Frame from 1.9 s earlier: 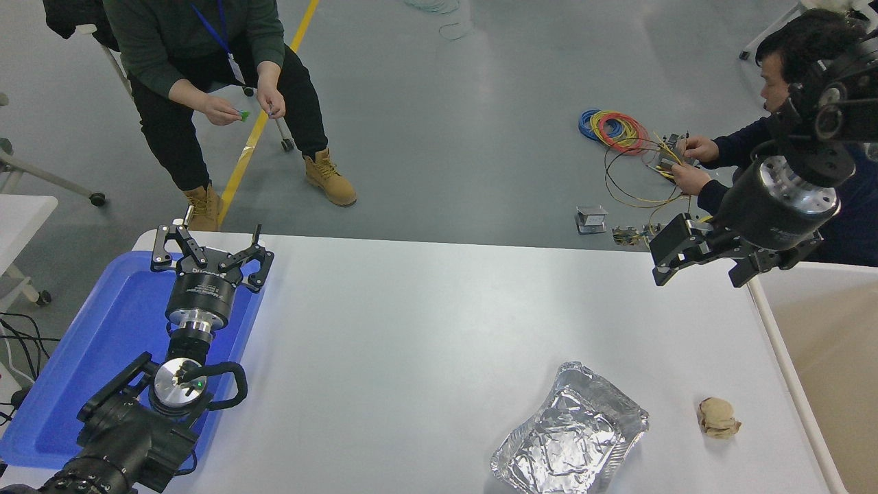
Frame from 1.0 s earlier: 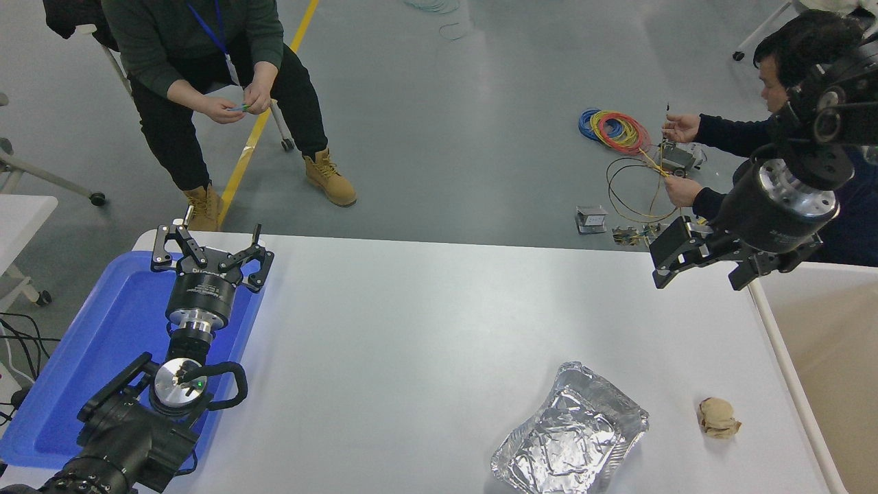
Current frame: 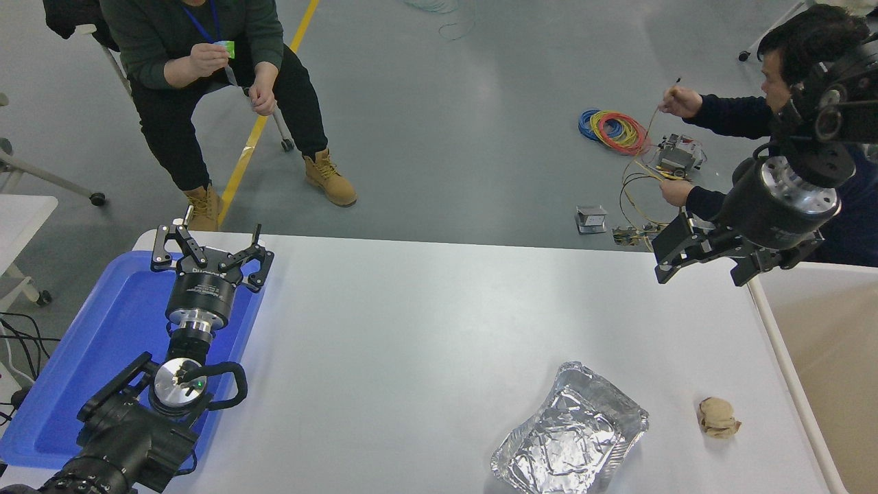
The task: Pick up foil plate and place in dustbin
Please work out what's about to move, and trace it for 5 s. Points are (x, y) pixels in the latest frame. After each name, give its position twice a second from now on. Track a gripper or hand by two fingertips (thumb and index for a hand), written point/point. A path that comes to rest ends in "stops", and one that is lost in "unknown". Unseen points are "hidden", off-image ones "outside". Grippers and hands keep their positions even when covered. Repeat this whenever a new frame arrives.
silver foil tray: (571, 435) (571, 435) (571, 435) (571, 435) (571, 435) (571, 435) (571, 435) (569, 444) (584, 428) (598, 345) (617, 269)
yellow cable coil: (648, 193) (643, 206) (641, 210) (645, 197) (655, 195) (670, 191) (671, 190) (661, 194) (667, 185) (673, 196) hidden
small green item: (228, 49) (213, 18) (215, 16) (215, 17) (217, 20) (227, 57) (237, 96) (244, 111) (246, 111) (247, 112) hidden
badge on blue lanyard: (230, 75) (232, 85) (232, 82) (231, 82) (230, 82) (231, 81) (234, 85) stops
left hand of person in green: (225, 48)/(226, 58) (210, 21)/(213, 29) (211, 21)/(215, 29) (211, 22)/(215, 29) (213, 24)/(216, 30) (222, 58)/(225, 66) (232, 96)/(233, 104) (239, 111)/(238, 118) stops
right hand of person in navy: (665, 100)/(660, 107) (695, 173)/(688, 178) (686, 184)/(679, 185) (672, 173)/(665, 174) (669, 165)/(662, 165) (677, 162)/(669, 160) (676, 163)/(669, 159) (671, 166)/(664, 161) (682, 160)/(675, 157) (690, 171)/(683, 169) (687, 167)/(681, 165)
robot's right gripper: (666, 279)/(736, 280) (687, 270)/(758, 275) (671, 293)/(737, 304) (638, 358)/(699, 377) (614, 414)/(671, 440) (593, 447)/(643, 472) (598, 465)/(630, 479) (611, 479)/(611, 479) (619, 457)/(619, 457) (639, 359)/(639, 359) (659, 256)/(659, 256)

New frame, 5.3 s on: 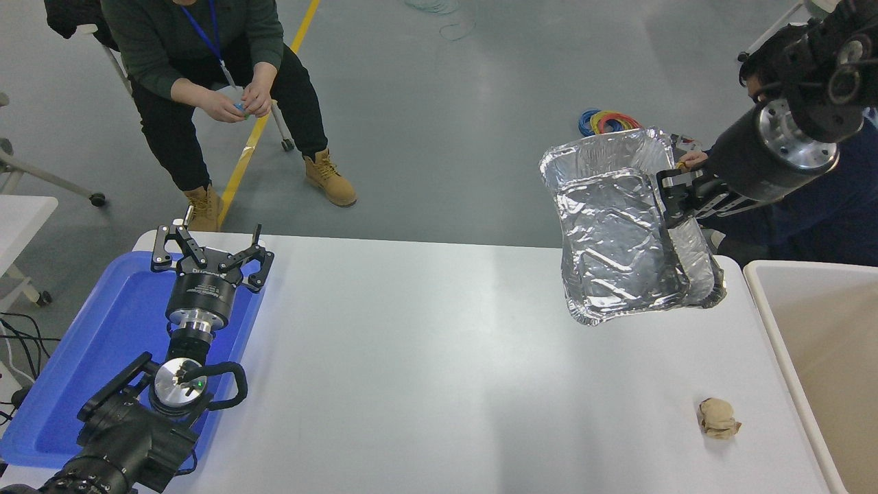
silver foil tray: (628, 228) (643, 218) (763, 210) (855, 225) (871, 275) (874, 352) (871, 355) (866, 354) hidden hidden hidden
yellow cable coil: hidden hidden hidden (654, 164) (657, 158) (661, 150) (657, 164) (642, 185) (632, 185) (623, 191) (620, 193)
small green item: hidden hidden hidden hidden hidden hidden hidden hidden (237, 121) (176, 109) (82, 112)
badge on blue lanyard: (235, 89) (233, 85) (219, 74) (219, 73) (221, 73) (222, 73) (222, 73) (222, 71) (218, 63) (202, 39) (197, 38)
left hand of person in green: (243, 113)/(241, 119) (243, 111)/(241, 119) (247, 117)/(244, 124) (246, 118)/(243, 124) (246, 115)/(244, 121) (248, 114)/(247, 121) (247, 115)/(244, 122) (245, 117)/(243, 125) (232, 122)/(228, 129) (173, 105)/(166, 115) (84, 108)/(76, 118)
left hand of person in navy: outside outside outside (655, 192)/(648, 200) (657, 196)/(648, 204) (656, 198)/(645, 202) (654, 200)/(646, 205) (656, 200)/(648, 209) (654, 202)/(650, 209) (659, 202)/(655, 207) (662, 208)/(656, 220)
right hand of person in navy: (685, 162)/(678, 161) outside outside (681, 144)/(674, 139) (682, 143)/(675, 138) (685, 143)/(679, 137) (679, 164)/(671, 160) (672, 187)/(665, 189) (658, 192)/(652, 195) (649, 199)/(641, 200) (665, 175)/(657, 171)
robot's right gripper: (675, 225)/(675, 225) (695, 209)/(695, 209) (811, 214)/(811, 214) outside outside outside outside outside outside outside (801, 91)/outside

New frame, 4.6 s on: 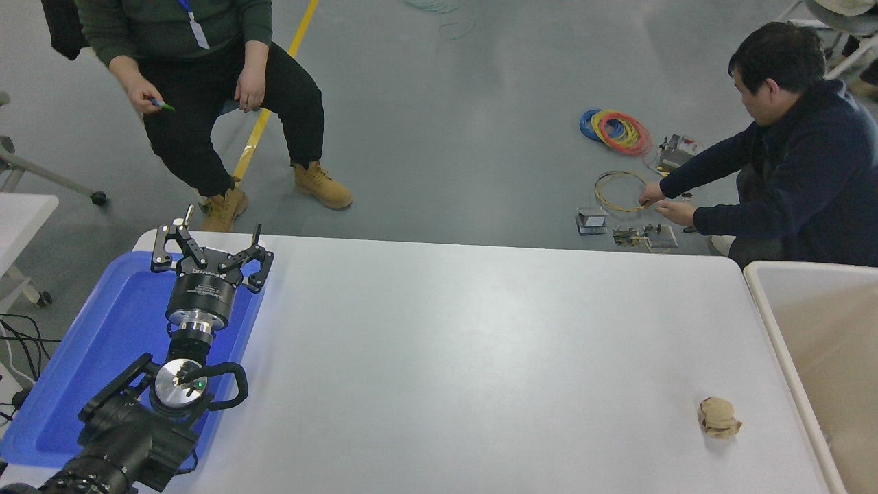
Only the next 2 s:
small green item: (163, 106) (63, 114) hidden hidden hidden
badge on blue lanyard: (199, 34) (196, 38) (202, 64) (203, 84) (211, 86)
left hand of person in green: (160, 102)/(152, 111) (67, 110)/(59, 119) outside outside (21, 133)/(10, 134)
right hand of person in green: (236, 100)/(244, 110) (237, 116)/(246, 125) (243, 136)/(250, 146) (255, 154)/(263, 165) (261, 154)/(266, 166)
left hand of person in navy: (660, 202)/(656, 207) (663, 210)/(656, 223) (661, 210)/(653, 225) (661, 220)/(654, 229) outside
right hand of person in navy: (648, 200)/(639, 202) (669, 169)/(661, 164) (690, 134)/(683, 128) (700, 133)/(696, 125) (697, 133)/(693, 125)
robot's right gripper: outside (784, 81)/(862, 85) (724, 103)/(803, 103) (671, 231)/(748, 227) (662, 276)/(739, 271)

